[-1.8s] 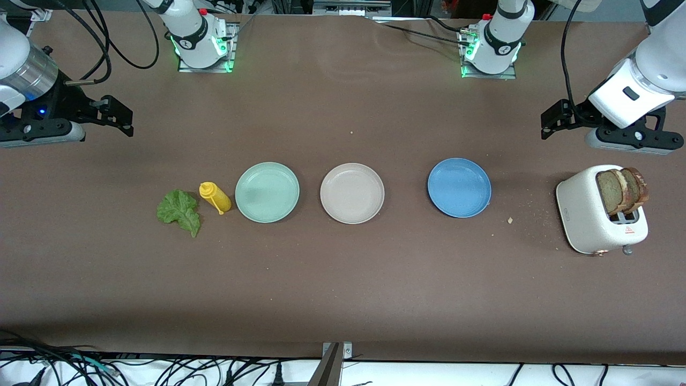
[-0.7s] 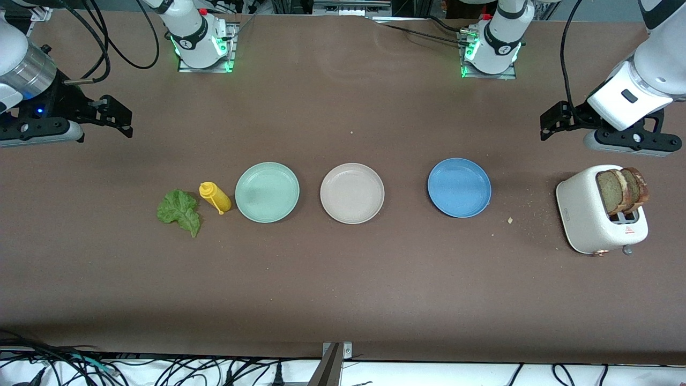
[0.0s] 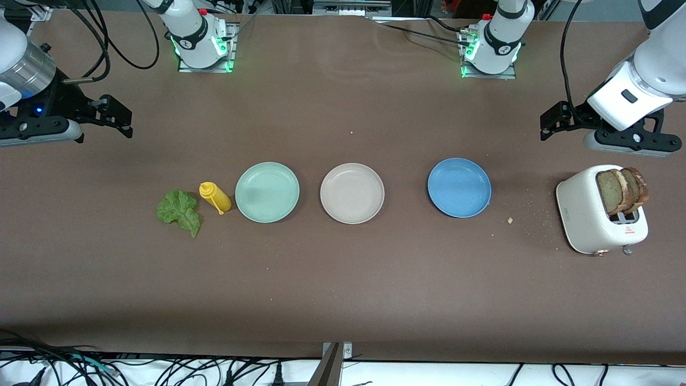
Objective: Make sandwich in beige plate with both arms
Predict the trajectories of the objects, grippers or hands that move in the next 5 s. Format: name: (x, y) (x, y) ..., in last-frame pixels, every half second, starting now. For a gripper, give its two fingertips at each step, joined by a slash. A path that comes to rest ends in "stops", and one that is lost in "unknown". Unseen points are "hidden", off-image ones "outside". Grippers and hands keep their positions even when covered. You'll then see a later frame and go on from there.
robot's left gripper: (543, 136)/(587, 141) (543, 136)/(587, 141) (543, 136)/(587, 141) (543, 136)/(587, 141) (543, 136)/(587, 141) (543, 136)/(587, 141) (543, 136)/(587, 141) (543, 136)/(587, 141) (562, 161)/(603, 162) (603, 186)/(646, 183) (610, 193)/(649, 188)

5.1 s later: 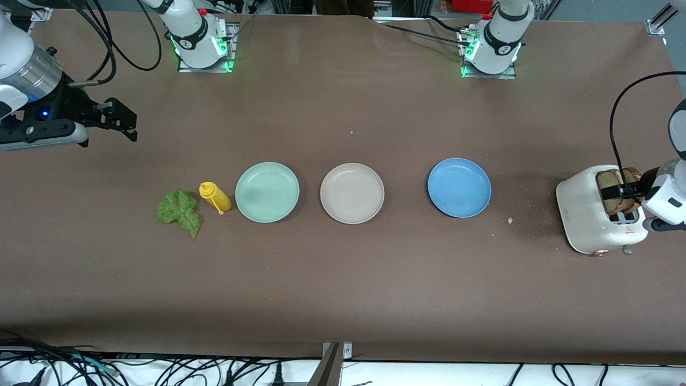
slice of bread: (612, 193) (612, 193) (611, 192) (603, 189) (535, 188) (443, 186) (369, 196) (352, 200) (352, 194) (356, 194) (360, 196)
robot's left gripper: (606, 195)/(645, 190) (597, 192)/(627, 189) (610, 187)/(615, 186) (624, 178)/(628, 178) (542, 172)/(545, 173) (450, 175)/(452, 176) (376, 193)/(378, 193) (363, 196)/(365, 196) (363, 189)/(364, 190) (363, 189)/(372, 193) (385, 195)/(403, 208)

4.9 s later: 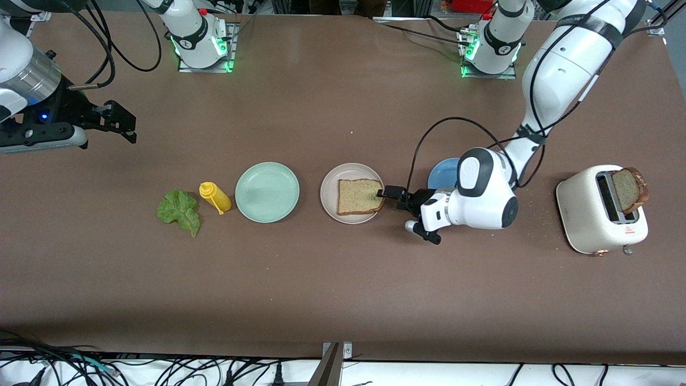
robot's left gripper: (379, 193)/(397, 204) (412, 199)/(433, 215) (447, 192)/(470, 209) (481, 186)/(511, 203) (522, 157)/(562, 170) (535, 145)/(578, 154) stops
robot's right gripper: (88, 145)/(132, 140) (87, 145)/(132, 140) (87, 145)/(132, 140) (87, 145)/(132, 140) (87, 145)/(132, 140) (88, 145)/(132, 140) (92, 151)/(135, 146) (90, 157)/(132, 154) (94, 158)/(135, 152) (125, 173)/(161, 154) (155, 187)/(187, 163)

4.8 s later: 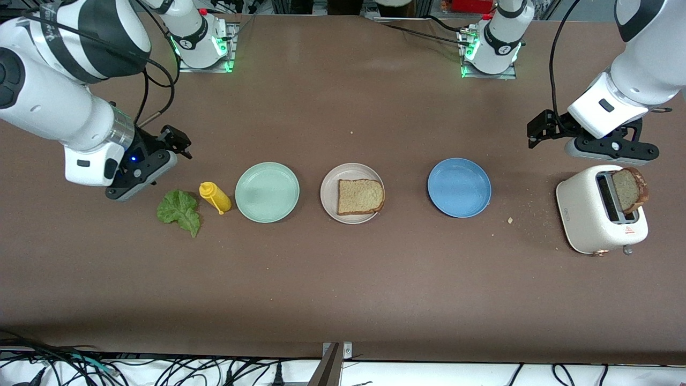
robot's left gripper: (532, 144)/(574, 150) (537, 145)/(580, 151) (537, 145)/(580, 151) (540, 146)/(582, 151) (550, 143)/(593, 148) (562, 143)/(605, 147) stops
robot's right gripper: (153, 180)/(186, 157) (150, 200)/(179, 173) (147, 209)/(164, 176) (166, 222)/(171, 191) (185, 221)/(189, 192) (193, 217)/(196, 188) (207, 208)/(210, 181) (215, 208)/(218, 181) (225, 210)/(228, 188) (217, 213)/(219, 203) (218, 200)/(220, 192)

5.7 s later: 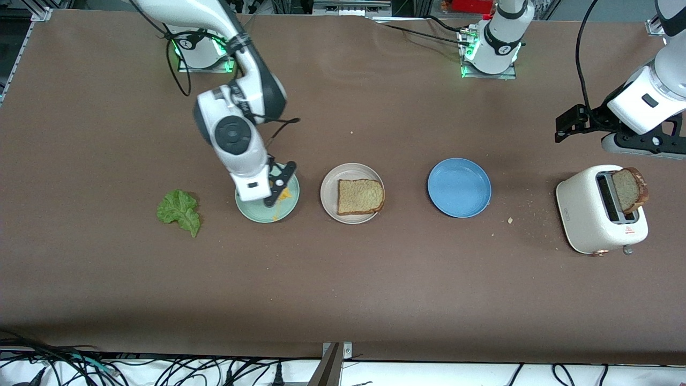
yellow mustard bottle: (274, 190) (298, 184) (315, 179) (314, 180) (294, 183) (251, 184) (217, 184) (203, 185) (221, 191) (217, 191) (212, 192)
robot's right gripper: (259, 188)/(263, 182) (296, 181)/(300, 176) (303, 181)/(306, 176) (302, 182)/(305, 177) (284, 188)/(289, 182) (240, 186)/(245, 179) (209, 185)/(211, 177) (210, 190)/(211, 183) (231, 196)/(232, 189) (228, 197)/(229, 190) (216, 207)/(218, 189)

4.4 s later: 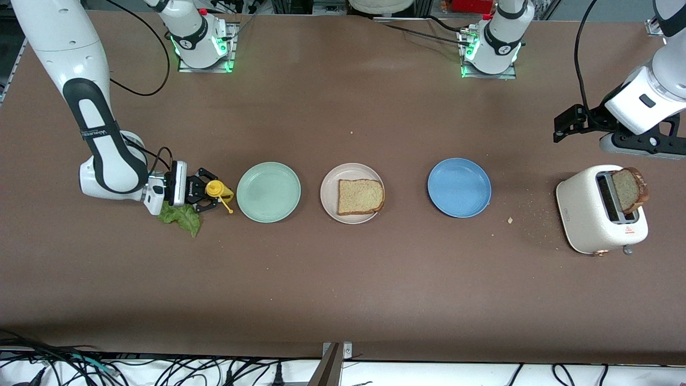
green lettuce leaf: (179, 211) (179, 211) (179, 211) (179, 211) (179, 211) (179, 211) (169, 208) (162, 194) (184, 174) (243, 174) (309, 194)
robot's right gripper: (229, 196)/(229, 190) (219, 204)/(220, 190) (206, 214)/(209, 187) (177, 222)/(178, 194) (164, 228)/(168, 200) (169, 225)/(172, 202) (170, 208)/(170, 207) (144, 184)/(144, 183) (165, 163)/(165, 162) (235, 160)/(235, 159) (300, 199)/(301, 198)

